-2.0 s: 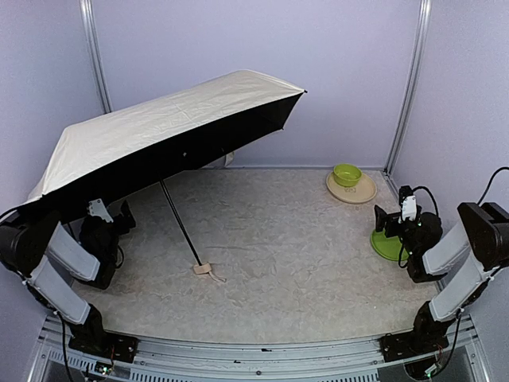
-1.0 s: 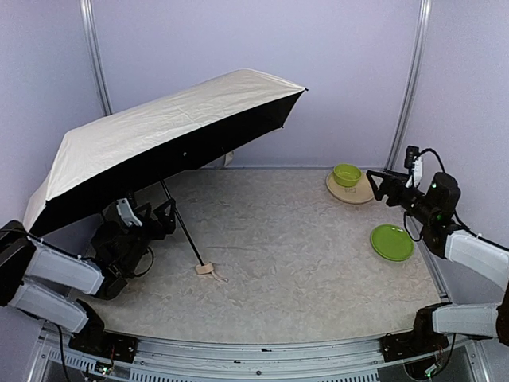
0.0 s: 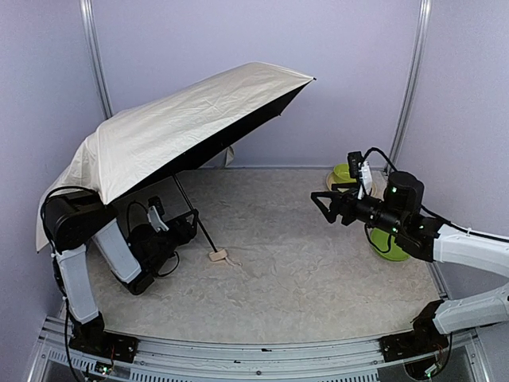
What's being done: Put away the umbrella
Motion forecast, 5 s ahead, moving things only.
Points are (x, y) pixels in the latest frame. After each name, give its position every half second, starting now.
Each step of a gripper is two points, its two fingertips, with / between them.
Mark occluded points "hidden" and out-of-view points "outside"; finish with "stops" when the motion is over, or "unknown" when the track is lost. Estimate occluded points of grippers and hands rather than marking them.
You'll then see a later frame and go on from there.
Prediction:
beige umbrella with black lining: (169, 137) (170, 136) (172, 135) (175, 136) (197, 142) (196, 144) (202, 163) (217, 176) (234, 183) (252, 190) (249, 191)
robot's left gripper: (183, 216)/(196, 211) (187, 219)/(204, 215) (203, 212)/(207, 211) (206, 215)/(207, 214) (209, 236)/(210, 236) (208, 233)/(209, 233) (208, 236)/(209, 237) (190, 209)/(206, 224) (179, 179)/(190, 194) (191, 197)/(201, 220) (188, 202)/(200, 224)
robot's right gripper: (312, 195)/(331, 187) (304, 200)/(325, 189) (302, 201)/(323, 189) (291, 203)/(313, 191) (199, 194)/(220, 181) (182, 186)/(202, 176) (183, 188)/(185, 187) (198, 155)/(200, 154) (196, 99)/(198, 99) (163, 147)/(165, 146) (158, 145)/(160, 144)

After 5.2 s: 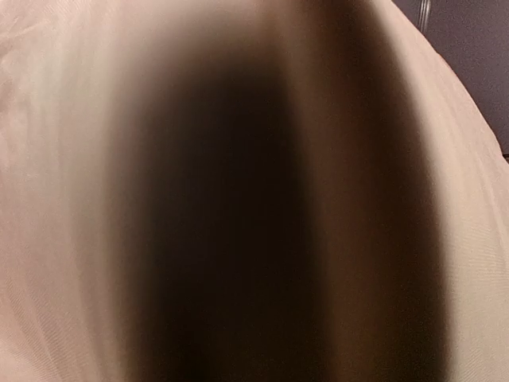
beige umbrella with black lining: (247, 191) (247, 191) (247, 191) (247, 191) (247, 191) (246, 193) (240, 181) (223, 140) (227, 160) (227, 177) (231, 177)
robot's left gripper: (187, 205)/(197, 230) (185, 210)/(187, 241) (196, 224)/(199, 246) (202, 228)/(202, 229) (199, 232)/(199, 234) (197, 242)/(197, 245) (202, 248)/(203, 250) (206, 223)/(227, 237) (213, 219)/(236, 227) (235, 221)/(240, 223) (238, 227)/(240, 228)
robot's right gripper: (151, 159)/(152, 157) (157, 184)/(158, 183) (158, 161)/(159, 159) (158, 155)/(160, 153) (156, 163)/(165, 150) (158, 175)/(165, 145) (174, 176)/(174, 175) (203, 162)/(204, 162) (227, 166)/(229, 165) (218, 166)/(220, 165) (216, 167)/(223, 164)

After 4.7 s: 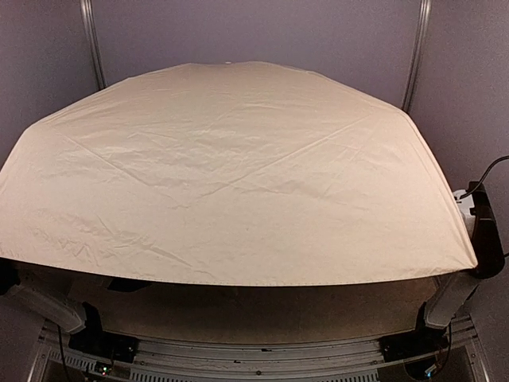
beige umbrella with black lining: (227, 183) (235, 171) (245, 202) (240, 167) (239, 142) (240, 137) (240, 140) (245, 158) (244, 169) stops
robot's left gripper: (238, 223)/(239, 224) (237, 230)/(239, 232) (243, 241)/(243, 243) (230, 226)/(242, 237) (236, 229)/(250, 237) (242, 234)/(247, 237) (244, 243)/(245, 244) (245, 247)/(246, 248) stops
robot's right gripper: (218, 166)/(220, 165) (216, 161)/(233, 151) (207, 165)/(217, 152) (215, 157)/(217, 157) (233, 155)/(235, 155) (228, 159)/(229, 159) (231, 147)/(240, 146) (242, 125)/(243, 128) (239, 120)/(239, 124) (236, 115)/(236, 118) (236, 117)/(236, 118)

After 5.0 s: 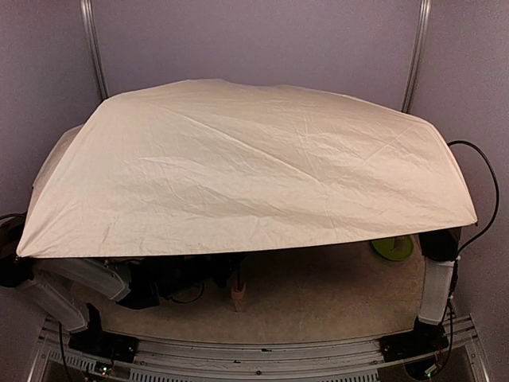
beige umbrella with black lining: (243, 170) (247, 178) (247, 177) (241, 185) (233, 194) (235, 196) (224, 200) (213, 229) (231, 208) (288, 130) (288, 161)
robot's left gripper: (246, 248)/(248, 249) (246, 244)/(247, 246) (239, 243)/(240, 244) (235, 244)/(236, 245) (238, 245)/(239, 246) (236, 244)/(238, 246) (234, 244)/(236, 246) (216, 206)/(219, 208) (231, 215)/(236, 218) (252, 285)/(259, 316) (146, 169)/(133, 196)
robot's right gripper: (236, 117)/(236, 118) (234, 123)/(234, 124) (242, 127)/(243, 127) (229, 128)/(232, 128) (225, 131)/(229, 130) (224, 138)/(228, 137) (218, 148)/(222, 147) (200, 197)/(204, 195) (218, 191)/(221, 189) (285, 142)/(290, 142) (286, 169)/(291, 166)

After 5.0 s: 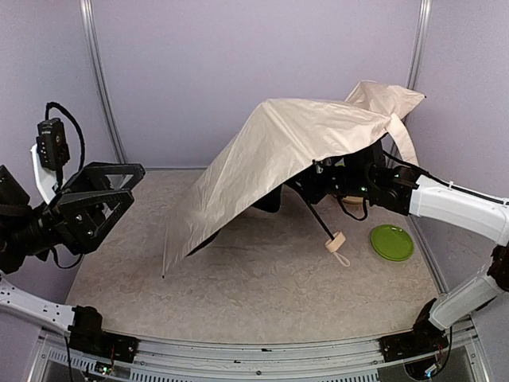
beige umbrella with black lining: (288, 164) (264, 221) (245, 238) (236, 245) (235, 246) (234, 248) stops
robot's left gripper: (145, 169)/(134, 194) (189, 194)/(211, 221) (185, 206)/(210, 225) (192, 226)/(220, 240) (197, 254)/(224, 266) (194, 262)/(220, 274) (190, 264)/(217, 275) (189, 270)/(215, 280) stops
robot's right gripper: (284, 179)/(289, 176) (258, 234)/(261, 229) (249, 257)/(251, 253) (255, 267)/(263, 254) (278, 266)/(289, 250) (263, 244)/(278, 230) (245, 246)/(246, 245) (235, 252)/(236, 251) (222, 274)/(227, 267) (227, 278)/(234, 270) (241, 282)/(257, 274)

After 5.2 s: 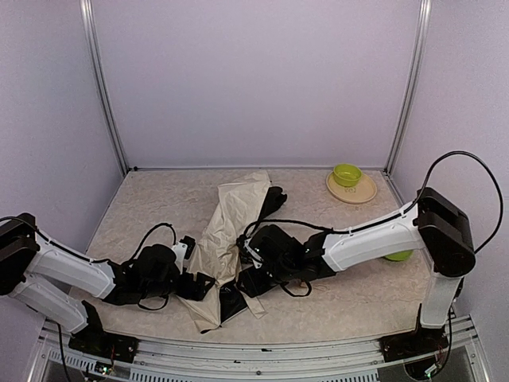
beige umbrella with black lining: (234, 251) (234, 251) (234, 251) (238, 251) (245, 250) (244, 249) (243, 248) (242, 247) (242, 247) (242, 247) (243, 262)
robot's left gripper: (189, 271)/(214, 280) (189, 271)/(214, 280) (189, 272)/(214, 281) (199, 275)/(219, 287) (224, 286)/(238, 303) (228, 273)/(245, 293) (212, 261)/(234, 277) (193, 252)/(215, 261) (181, 246)/(203, 251) (194, 251)/(211, 263) (204, 286)/(218, 296)
robot's right gripper: (237, 286)/(253, 278) (238, 279)/(250, 274) (248, 282)/(248, 282) (237, 238)/(237, 238) (246, 199)/(246, 198) (247, 194)/(248, 194) (215, 303)/(215, 303) (223, 333)/(224, 331) (215, 322)/(226, 302) (232, 189)/(257, 174) (227, 246)/(241, 222)

